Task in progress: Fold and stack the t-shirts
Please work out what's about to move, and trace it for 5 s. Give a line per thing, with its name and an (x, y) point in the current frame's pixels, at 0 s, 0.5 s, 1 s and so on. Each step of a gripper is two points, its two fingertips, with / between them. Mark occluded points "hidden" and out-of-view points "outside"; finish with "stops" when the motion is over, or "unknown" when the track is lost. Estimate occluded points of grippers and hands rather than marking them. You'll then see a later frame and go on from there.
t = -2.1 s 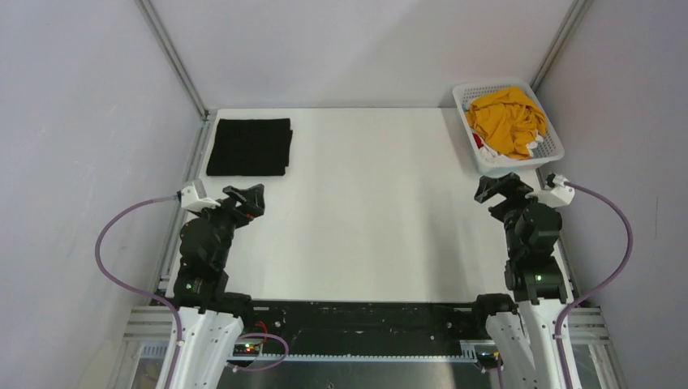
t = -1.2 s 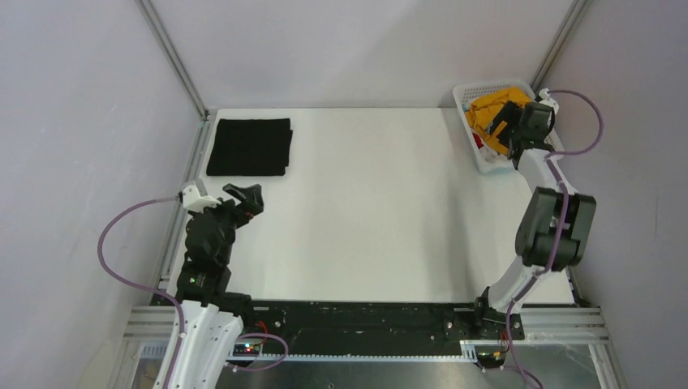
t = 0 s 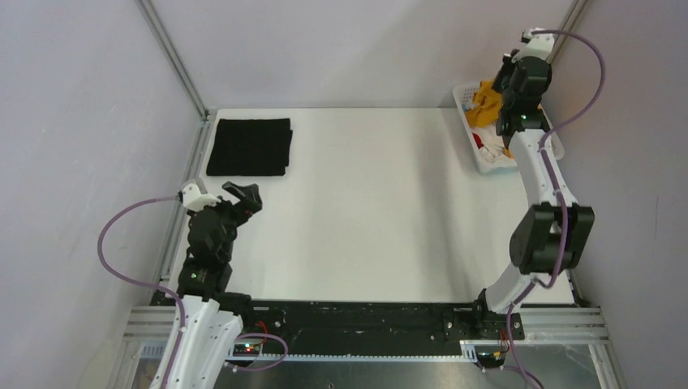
orange t-shirt: (501, 111) (442, 114) (386, 147) (363, 172) (345, 192) (348, 192) (348, 191) (345, 182) (345, 184) (348, 188) (357, 168)
robot's left gripper: (230, 200)/(254, 185) (229, 200)/(252, 184) (231, 202)/(255, 186) (233, 202)/(257, 187) (255, 212)/(278, 197) (278, 220)/(302, 208) (310, 203)/(315, 201) (297, 184)/(297, 184) (245, 149)/(245, 149) (225, 97)/(225, 97) (254, 41)/(254, 41)
robot's right gripper: (506, 68)/(506, 68) (454, 15)/(454, 15) (394, 23)/(394, 23) (357, 68)/(357, 68) (357, 177)/(370, 171) (373, 190)/(401, 184) (364, 194)/(388, 189) (392, 173)/(392, 173) (443, 146)/(443, 146) (465, 101)/(465, 101) (444, 51)/(444, 51)

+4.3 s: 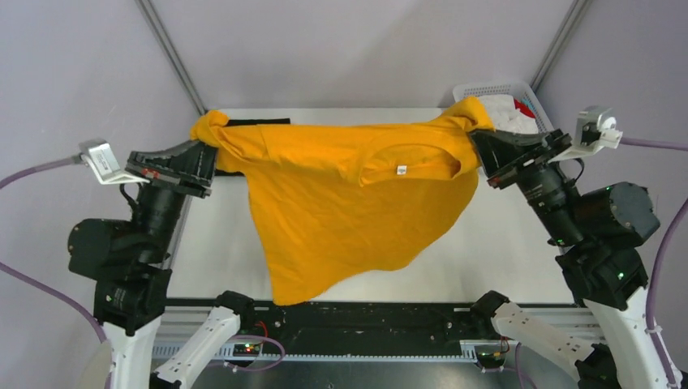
orange t-shirt: (345, 196) (354, 176) (362, 156) (374, 173) (384, 211) (384, 211) (380, 206) (362, 201) stops
robot's left gripper: (219, 125)/(219, 125) (255, 59)/(255, 59) (249, 59)/(249, 59) (297, 217)/(297, 217) (304, 254)/(327, 252) (314, 188)/(342, 184) (330, 194)/(355, 189) (342, 231)/(367, 228) (342, 237)/(369, 236) (308, 261)/(336, 258) (312, 268)/(328, 267)
robot's right gripper: (469, 123)/(469, 123) (447, 74)/(447, 74) (451, 71)/(451, 71) (436, 194)/(436, 194) (455, 210)/(486, 222) (414, 220)/(445, 226) (401, 223)/(426, 233) (380, 161)/(400, 172) (379, 149)/(402, 155) (402, 199)/(432, 202) (403, 207)/(434, 210)

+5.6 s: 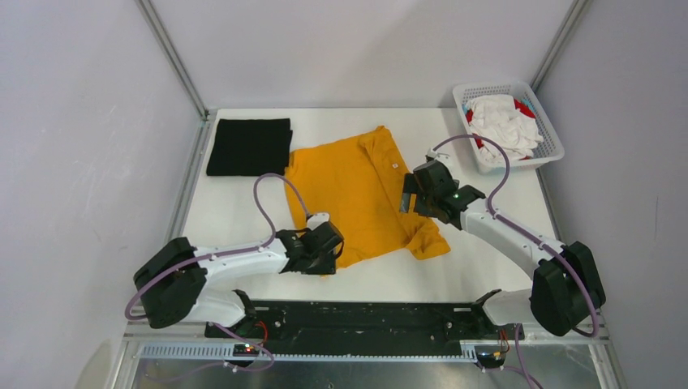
orange t-shirt: (357, 201) (357, 201) (357, 201) (353, 201) (353, 202) (353, 202) (353, 202) (353, 202) (360, 186) (363, 175) (381, 197)
robot's left gripper: (318, 270)/(333, 270) (326, 270)/(326, 270) (313, 259)/(313, 259) (302, 258)/(302, 258) (287, 254)/(287, 254) (286, 252)/(286, 252) (285, 251)/(285, 251) (284, 250)/(284, 250) (279, 212)/(279, 212) (207, 132)/(207, 132) (163, 125)/(163, 125)
robot's right gripper: (405, 205)/(436, 209) (406, 206)/(437, 210) (396, 234)/(427, 233) (428, 250)/(459, 254) (446, 242)/(474, 257) (448, 246)/(473, 262) (453, 254)/(467, 266) (454, 250)/(454, 250) (463, 204)/(463, 204) (525, 117)/(525, 117) (621, 110)/(621, 110)

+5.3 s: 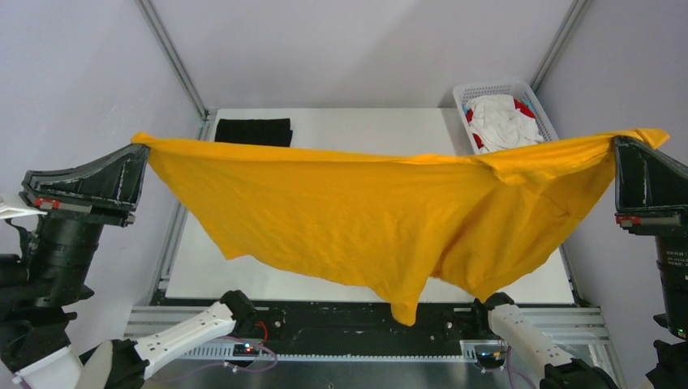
orange t-shirt: (393, 214) (376, 221) (371, 217) (374, 206) (377, 196) stops
robot's left gripper: (146, 136)/(146, 136) (190, 136)/(190, 136) (257, 146)/(257, 146) (266, 130)/(266, 130) (275, 122)/(275, 122) (291, 108)/(296, 107) (279, 109)/(305, 102) (303, 149)/(332, 145) (307, 180)/(333, 174) (303, 195)/(330, 191) (301, 198)/(327, 193)
robot's right gripper: (622, 126)/(622, 126) (566, 136)/(566, 136) (492, 128)/(492, 128) (473, 119)/(473, 119) (463, 113)/(463, 113) (452, 114)/(453, 114) (433, 101)/(455, 113) (416, 126)/(437, 140) (411, 135)/(430, 151) (409, 124)/(425, 140) (406, 93)/(420, 109)

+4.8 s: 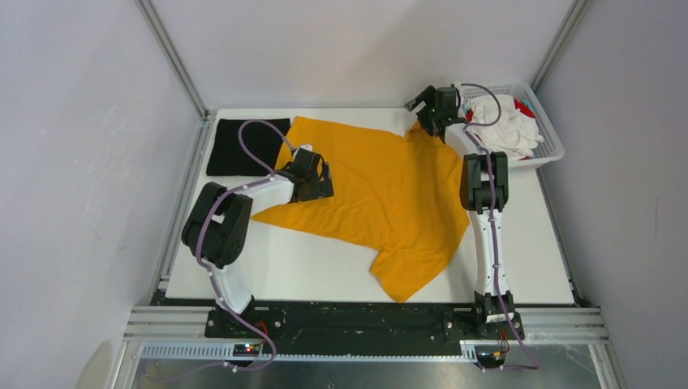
orange t-shirt: (377, 193) (377, 193) (377, 193) (379, 193) (383, 209) stops
robot's left gripper: (302, 197)/(328, 192) (301, 199)/(328, 194) (286, 195)/(312, 185) (289, 206)/(313, 194) (290, 234)/(314, 220) (267, 241)/(293, 224) (248, 269)/(266, 250) (260, 260)/(268, 252) (264, 252)/(264, 252) stops
robot's right gripper: (406, 106)/(421, 123) (406, 113)/(425, 127) (400, 180)/(427, 189) (409, 207)/(436, 217) (424, 211)/(450, 223) (413, 206)/(441, 214) (414, 214)/(444, 221) (417, 212)/(447, 220) (419, 212)/(449, 221) (409, 271)/(439, 267) (413, 315)/(434, 308)

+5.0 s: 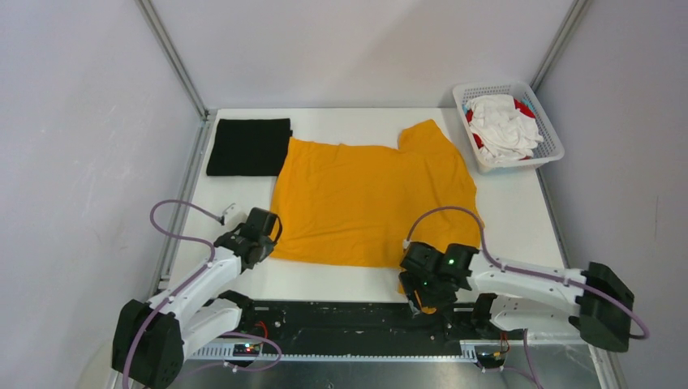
orange t-shirt: (381, 211) (381, 211) (380, 214) (379, 219) (378, 217) (378, 208) (376, 201) stops
robot's left gripper: (264, 247)/(264, 247) (264, 247)/(264, 247) (264, 247)/(264, 247) (258, 266)/(258, 266) (259, 265)/(259, 265) (260, 238)/(260, 238) (258, 223)/(258, 223) (259, 215)/(259, 215) (249, 213)/(271, 194) (257, 211)/(281, 194) (281, 221)/(307, 208)
robot's right gripper: (414, 314)/(435, 307) (417, 313)/(431, 307) (428, 309)/(428, 309) (438, 319)/(438, 319) (435, 296)/(435, 296) (442, 245)/(442, 245) (446, 220)/(446, 220) (442, 196)/(442, 196) (427, 177)/(438, 177) (414, 194)/(441, 201) (389, 203)/(412, 211)

